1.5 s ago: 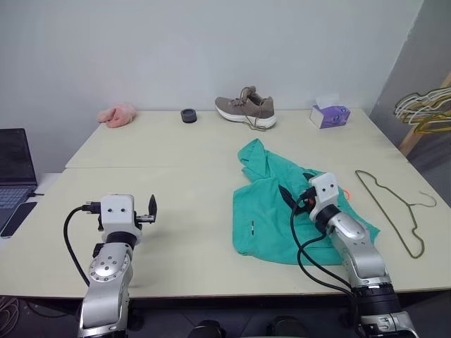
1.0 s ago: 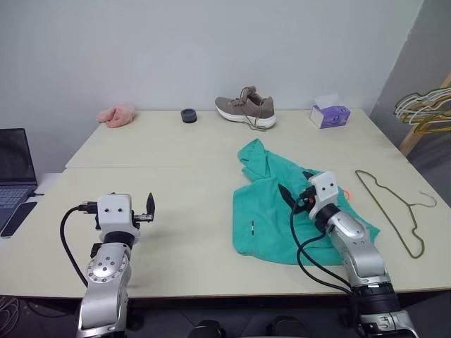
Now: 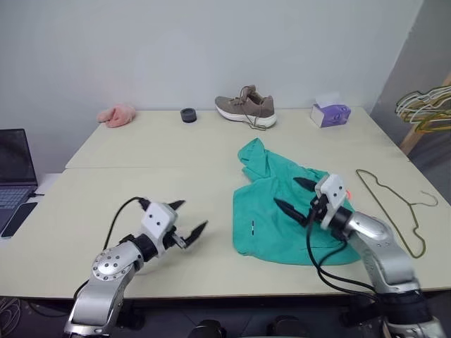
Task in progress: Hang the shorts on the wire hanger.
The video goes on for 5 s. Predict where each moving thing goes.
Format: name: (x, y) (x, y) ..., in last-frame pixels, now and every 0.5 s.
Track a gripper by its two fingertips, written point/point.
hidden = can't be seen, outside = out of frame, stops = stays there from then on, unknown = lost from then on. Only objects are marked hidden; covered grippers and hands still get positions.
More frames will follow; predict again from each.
teal shorts: (290, 210) (283, 206) (276, 203) (268, 199) (258, 186) (243, 202) (215, 82) (198, 97) (215, 204) (226, 231) (227, 239)
green wire hanger: (400, 208) (386, 201) (372, 194) (362, 189) (359, 187) (363, 189) (357, 180) (351, 179) (355, 184) (369, 192) (371, 193)
left gripper: (185, 201)/(208, 221) (210, 213)/(225, 233) (235, 226)/(242, 244) (235, 225)/(237, 229) (221, 206)/(223, 208) (192, 228)/(195, 230) (150, 76)/(153, 82) outside (151, 257)/(153, 259) (155, 286)/(160, 297) (156, 274)/(164, 303)
right gripper: (273, 199)/(293, 178) (282, 230)/(296, 203) (291, 261)/(299, 227) (319, 247)/(323, 215) (315, 213)/(316, 206) (314, 206)/(317, 196) (266, 46)/(268, 42) (264, 85)/(266, 82) (263, 229)/(265, 225) (287, 271)/(285, 261) (294, 286)/(282, 259)

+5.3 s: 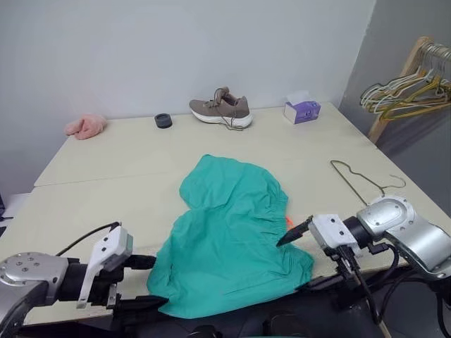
teal shorts: (228, 242) (227, 245) (222, 248) (218, 250) (215, 251) (211, 252) stops
green wire hanger: (372, 194) (378, 195) (367, 191) (359, 187) (352, 184) (345, 180) (342, 181) (345, 183) (321, 183) (260, 185) (237, 188)
left gripper: (159, 261)/(169, 300) (133, 216)/(147, 246) (193, 190)/(205, 220) (218, 181)/(228, 212) (221, 183)/(230, 215) (223, 184)/(231, 219) (226, 182)/(233, 217) (222, 181)/(232, 214) (204, 181)/(215, 209) (189, 195)/(197, 220) (186, 206)/(192, 226)
right gripper: (295, 289)/(276, 246) (288, 273)/(277, 230) (323, 212)/(340, 196) (342, 187)/(369, 181) (349, 185)/(375, 180) (356, 184)/(381, 179) (355, 194)/(369, 191) (353, 205)/(357, 199) (335, 205)/(335, 198) (293, 192)/(293, 188) (277, 190)/(277, 182)

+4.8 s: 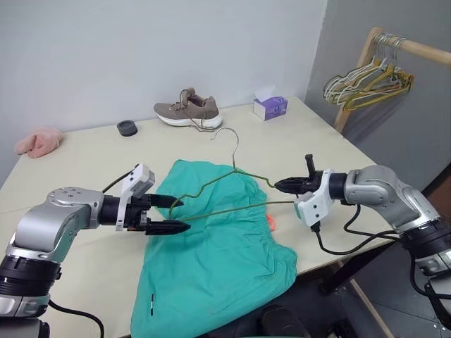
green wire hanger: (235, 186) (239, 191) (242, 195) (248, 198) (250, 198) (269, 200) (304, 210) (318, 219) (319, 220) (312, 222) (298, 217)
left gripper: (185, 204)/(191, 227) (189, 209)/(194, 225) (193, 215)/(196, 223) (198, 216)/(201, 220) (200, 211)/(203, 219) (189, 199)/(195, 217) (176, 194)/(186, 220) (183, 193)/(192, 222) (185, 192)/(195, 221) (183, 190)/(194, 218) (171, 181)/(186, 206)
right gripper: (275, 186)/(275, 183) (281, 196)/(281, 180) (287, 206)/(288, 178) (283, 225)/(282, 198) (283, 228)/(283, 218) (297, 237)/(298, 233) (322, 256)/(324, 253) (329, 267)/(331, 263) (327, 270)/(329, 266) (321, 274)/(322, 271) (313, 267)/(314, 263)

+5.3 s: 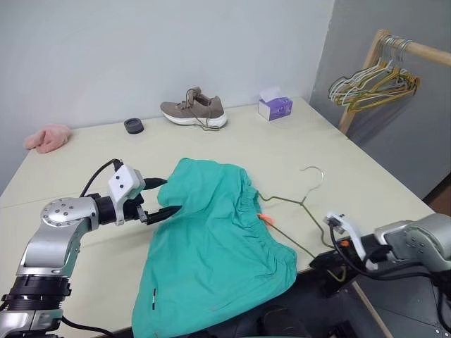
teal shorts: (211, 250) (208, 243) (206, 244) (206, 244) (200, 237) (198, 236) (197, 239) (196, 241) (195, 242) (194, 242) (200, 240)
green wire hanger: (295, 215) (276, 201) (280, 206) (269, 202) (260, 187) (240, 187) (228, 195) (222, 198) (219, 191) (217, 177) (215, 165)
left gripper: (168, 182)/(183, 206) (166, 180)/(181, 204) (161, 174)/(178, 196) (162, 173)/(179, 196) (159, 168)/(177, 190) (150, 148)/(169, 174) (171, 168)/(178, 200) (179, 187)/(187, 204) (180, 194)/(185, 200) (178, 187)/(181, 189) (176, 181)/(179, 184)
right gripper: (309, 265)/(311, 263) (282, 243)/(282, 239) (291, 258)/(292, 256) (278, 250)/(279, 247) (269, 227)/(271, 225) (266, 217)/(267, 213) (262, 215)/(263, 211) (258, 213)/(260, 209) (282, 213)/(284, 199) (261, 225)/(271, 199) (245, 214)/(257, 199)

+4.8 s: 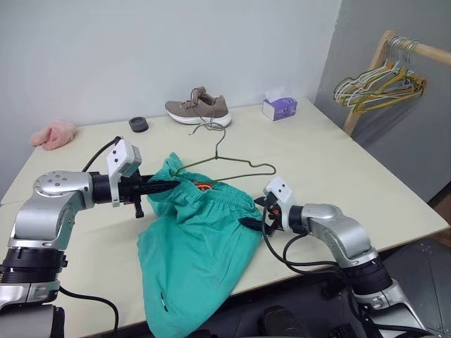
teal shorts: (195, 240) (207, 239) (214, 240) (213, 242) (213, 241) (219, 240) (220, 239) (220, 242) (218, 245) (219, 249) (221, 251)
green wire hanger: (216, 166) (213, 162) (211, 161) (207, 163) (212, 164) (214, 169) (208, 169) (200, 173) (191, 178) (208, 186) (223, 191)
left gripper: (178, 180)/(180, 182) (173, 183)/(176, 186) (169, 186)/(172, 189) (166, 187)/(169, 191) (170, 187)/(173, 191) (170, 193)/(173, 196) (165, 197)/(168, 199) (156, 200)/(159, 203) (147, 204)/(150, 207) (163, 206)/(166, 209) (176, 206)/(179, 210)
right gripper: (238, 220)/(254, 201) (254, 205)/(263, 196) (263, 201)/(268, 195) (261, 216)/(269, 202) (254, 207)/(261, 195) (261, 196)/(266, 190) (266, 192)/(269, 188) (266, 197)/(269, 193) (265, 204)/(268, 201) (280, 209)/(285, 193) (292, 209)/(296, 182)

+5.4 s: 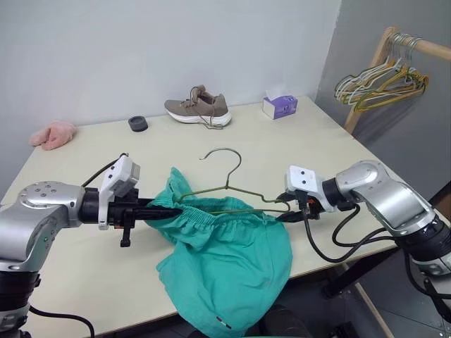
teal shorts: (222, 252) (221, 251) (217, 250) (212, 248) (212, 250) (213, 252) (213, 252) (212, 251) (211, 250) (212, 247) (215, 243)
green wire hanger: (228, 196) (226, 196) (219, 192) (213, 189) (216, 192) (219, 196) (221, 196) (220, 192) (212, 176) (206, 165) (206, 161)
left gripper: (180, 208)/(183, 211) (177, 203)/(181, 209) (150, 191)/(159, 207) (128, 194)/(134, 207) (146, 201)/(150, 211) (165, 208)/(167, 215) (174, 212)/(175, 218) (174, 211)/(175, 216) (168, 205)/(169, 210) (162, 197)/(164, 201) (161, 199)/(163, 204)
right gripper: (276, 219)/(276, 199) (270, 217)/(271, 214) (264, 219)/(266, 215) (257, 216)/(259, 213) (260, 216)/(261, 212) (263, 216)/(264, 211) (266, 215)/(267, 210) (271, 217)/(271, 207) (278, 229)/(279, 198) (245, 221)/(254, 202) (261, 201)/(264, 198)

